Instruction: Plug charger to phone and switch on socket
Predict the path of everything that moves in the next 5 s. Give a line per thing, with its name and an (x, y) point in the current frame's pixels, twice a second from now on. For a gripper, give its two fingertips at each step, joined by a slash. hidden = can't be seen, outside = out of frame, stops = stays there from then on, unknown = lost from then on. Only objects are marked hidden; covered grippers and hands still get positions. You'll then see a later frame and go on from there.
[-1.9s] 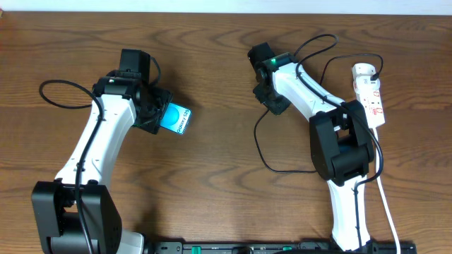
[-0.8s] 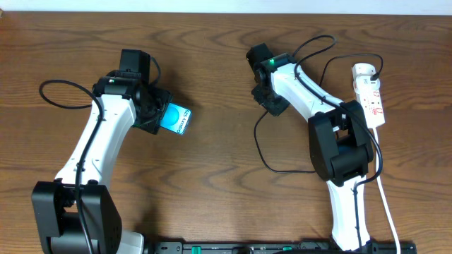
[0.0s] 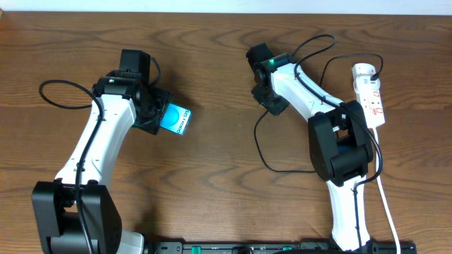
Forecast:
black charging cable: (309, 121) (309, 121) (309, 121) (309, 121) (309, 121) (309, 121) (309, 121) (309, 121) (309, 117) (307, 108) (302, 104)
robot's right gripper: (267, 102)/(276, 110) (269, 103)/(275, 109) (270, 104)/(274, 108) (271, 105)/(274, 107) (271, 105)/(273, 107) (272, 106)/(272, 106) (272, 106)/(272, 106) (272, 106)/(272, 106) (269, 96)/(269, 96) (252, 73)/(252, 73) (229, 75)/(229, 75)

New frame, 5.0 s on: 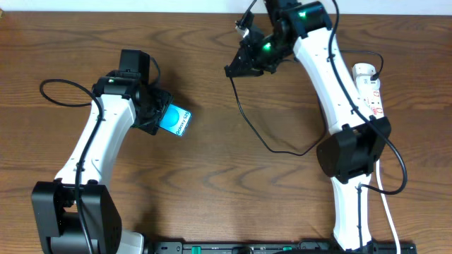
blue-screen Galaxy phone: (165, 116) (163, 115) (162, 114) (159, 113) (159, 113) (158, 120) stops
black charging cable: (302, 104) (296, 110) (292, 116) (290, 121) (292, 127) stops
robot's left gripper: (159, 123)/(169, 103) (157, 122)/(167, 102) (155, 121)/(166, 101) (154, 120)/(166, 101) (153, 119)/(166, 101) (152, 127)/(167, 110) (148, 130)/(163, 113) (149, 129)/(164, 112) stops
robot's right gripper: (229, 75)/(229, 75) (223, 90)/(223, 90) (200, 108)/(200, 108) (199, 121)/(199, 121) (199, 139)/(199, 139) (189, 157)/(189, 157) (190, 158)/(190, 158) (188, 154)/(188, 154) (187, 151)/(187, 151) (185, 148)/(185, 148) (185, 148)/(185, 148)

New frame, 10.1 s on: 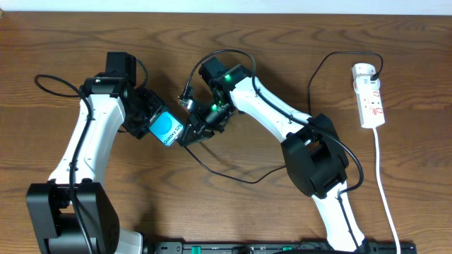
blue-screen Galaxy phone: (157, 119) (159, 120) (160, 121) (162, 121) (162, 121) (162, 121) (161, 122) (161, 123) (159, 123) (159, 124) (163, 126)
robot's left gripper: (151, 126)/(166, 110) (154, 128)/(170, 111) (156, 128)/(171, 111) (156, 128)/(171, 112) (156, 128)/(171, 112) (156, 128)/(171, 112) (154, 129)/(170, 113) (154, 129)/(170, 113) (151, 130)/(167, 114) (151, 132)/(167, 116) (157, 134)/(173, 119)
robot's right gripper: (181, 144)/(181, 144) (181, 144)/(183, 144) (181, 144)/(183, 144) (179, 144)/(184, 144) (177, 143)/(186, 144) (185, 132)/(198, 134) (220, 114)/(237, 119) (247, 99)/(267, 102) (260, 93)/(290, 96) (268, 84)/(303, 88) (275, 80)/(311, 85)

